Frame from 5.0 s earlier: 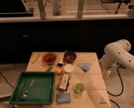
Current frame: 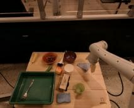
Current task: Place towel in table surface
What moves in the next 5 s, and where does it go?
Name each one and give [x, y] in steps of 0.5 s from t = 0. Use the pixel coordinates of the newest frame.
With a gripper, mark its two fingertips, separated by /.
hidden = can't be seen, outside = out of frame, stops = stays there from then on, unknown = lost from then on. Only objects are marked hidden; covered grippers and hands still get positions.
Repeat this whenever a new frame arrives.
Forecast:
robot's right gripper: [92, 72]/[87, 60] [91, 72]/[85, 61] [91, 72]/[85, 62] [91, 72]/[85, 62] [91, 73]/[85, 62] [91, 73]/[86, 62] [91, 73]/[86, 63] [90, 71]/[87, 65] [90, 66]/[90, 65] [91, 68]/[89, 64] [92, 71]/[86, 61]

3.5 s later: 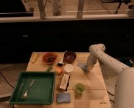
folded blue-gray towel: [85, 66] [84, 65] [84, 65] [83, 65] [83, 65] [83, 65] [84, 66] [85, 67] [86, 68] [87, 69] [88, 70]
robot's right gripper: [90, 71]/[87, 65] [90, 66]/[90, 65] [91, 68]/[89, 64] [92, 71]/[86, 61] [91, 71]/[84, 61] [90, 72]/[84, 62] [88, 71]/[84, 64] [86, 68]/[86, 67] [87, 66]/[87, 65] [88, 62]/[87, 62] [91, 64]/[91, 63]

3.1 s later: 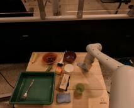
folded blue-gray towel: [84, 66] [85, 67] [86, 68] [87, 69] [88, 70] [89, 71] [90, 72] [91, 73] [89, 75] [88, 77] [86, 79]
robot's right gripper: [88, 70]/[84, 65] [86, 68]/[86, 67] [87, 65]/[87, 64] [88, 62]/[87, 61] [92, 64]/[92, 63] [93, 67]/[93, 66] [94, 71]/[93, 70] [95, 74]/[94, 73] [93, 77]/[93, 76] [91, 79]/[91, 78] [90, 81]/[89, 80]

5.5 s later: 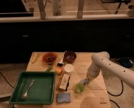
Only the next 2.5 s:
folded blue-gray towel: [85, 82] [85, 83] [84, 84] [85, 85] stops
robot's right gripper: [89, 82]/[88, 81] [88, 83]/[87, 82] [88, 83]/[87, 83] [88, 84]/[88, 84] [89, 85]/[88, 84] [89, 86]/[87, 84]

